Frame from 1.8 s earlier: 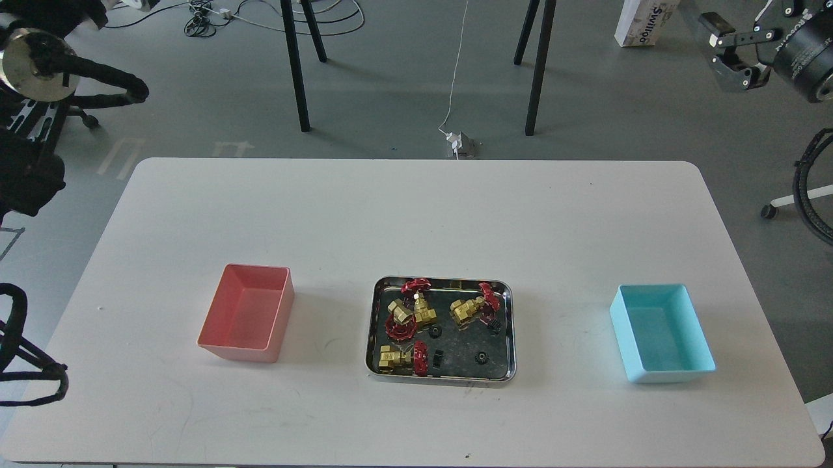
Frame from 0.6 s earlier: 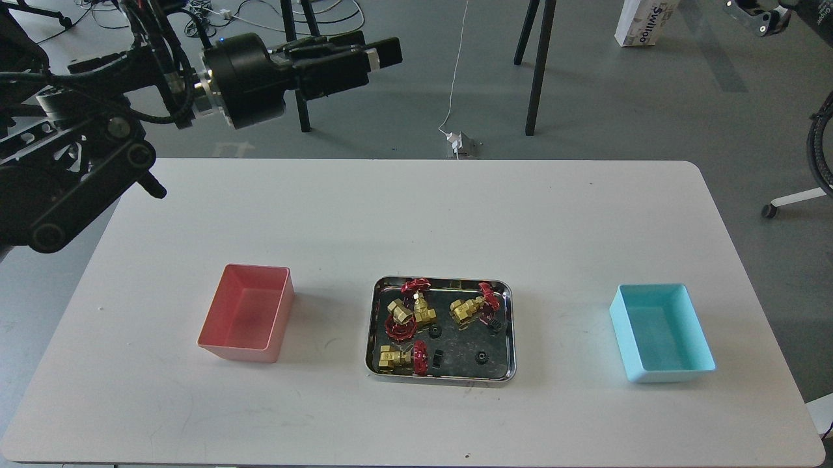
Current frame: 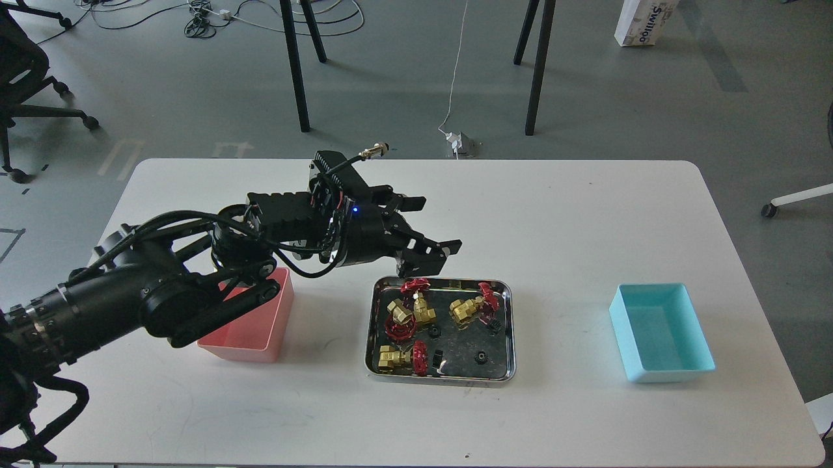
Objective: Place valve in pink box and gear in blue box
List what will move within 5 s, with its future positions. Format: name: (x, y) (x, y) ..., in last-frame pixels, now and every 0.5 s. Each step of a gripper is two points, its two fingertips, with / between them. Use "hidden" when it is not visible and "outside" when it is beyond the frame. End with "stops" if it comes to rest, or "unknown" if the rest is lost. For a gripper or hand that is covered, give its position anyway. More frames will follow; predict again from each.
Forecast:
brass valve with red handwheel: (401, 320) (401, 320) (401, 320) (401, 320) (401, 317) (374, 298) (347, 280) (309, 264) (264, 263) (246, 280) (244, 309)
robot's left gripper: (451, 253)/(418, 213) (423, 305)/(391, 270) (403, 330)/(370, 297) (405, 330)/(377, 303) (401, 325)/(385, 310) (393, 317)/(389, 313) (354, 300)/(350, 296) (301, 267)/(296, 264) (256, 267)/(250, 264) (245, 293)/(234, 287) (245, 297)/(202, 276)

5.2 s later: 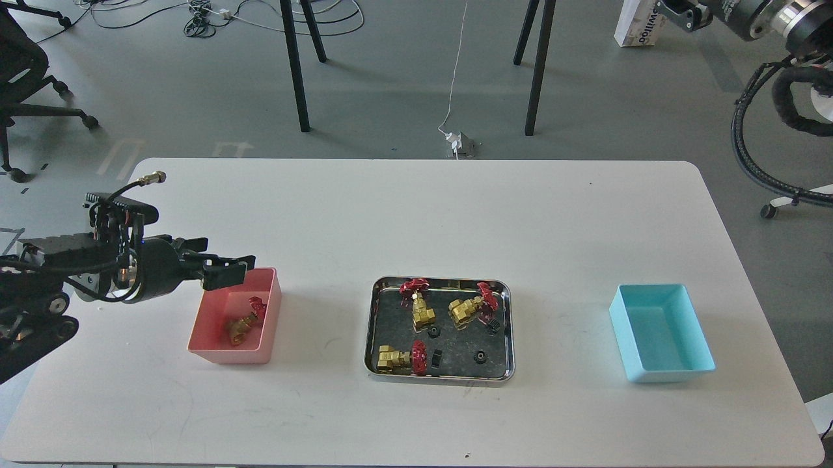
robot's left gripper: (247, 286)/(203, 267) outside outside outside outside outside outside outside outside outside outside
robot's right gripper: outside (449, 154)/(492, 164) (493, 366)/(528, 337) (461, 370)/(485, 344) (479, 362)/(502, 338) (472, 361)/(495, 339) (472, 368)/(495, 346) (476, 364)/(496, 346) (477, 364)/(496, 347) (476, 366)/(492, 352) (479, 363)/(491, 353)

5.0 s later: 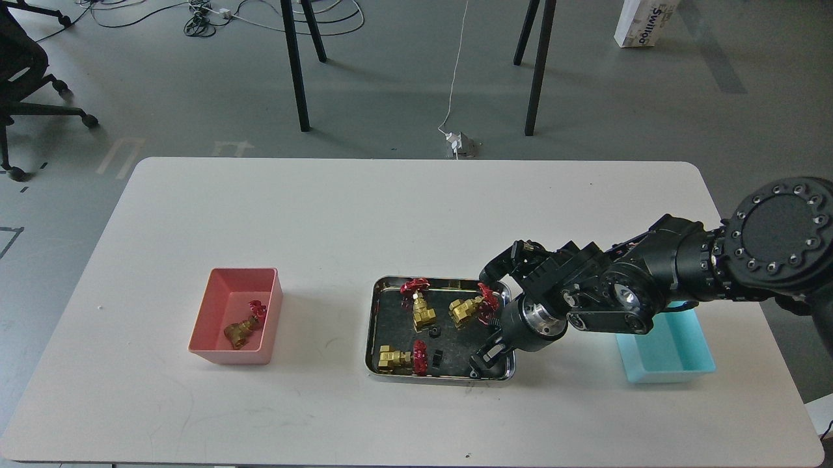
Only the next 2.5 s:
small black gear: (479, 360) (478, 356) (515, 291) (640, 324) (655, 332) (662, 337)
robot's right gripper: (479, 363)/(491, 353) (482, 355)/(486, 351) (505, 300)/(511, 297) (640, 329)/(649, 328) (641, 310)/(686, 305) outside/(654, 21)

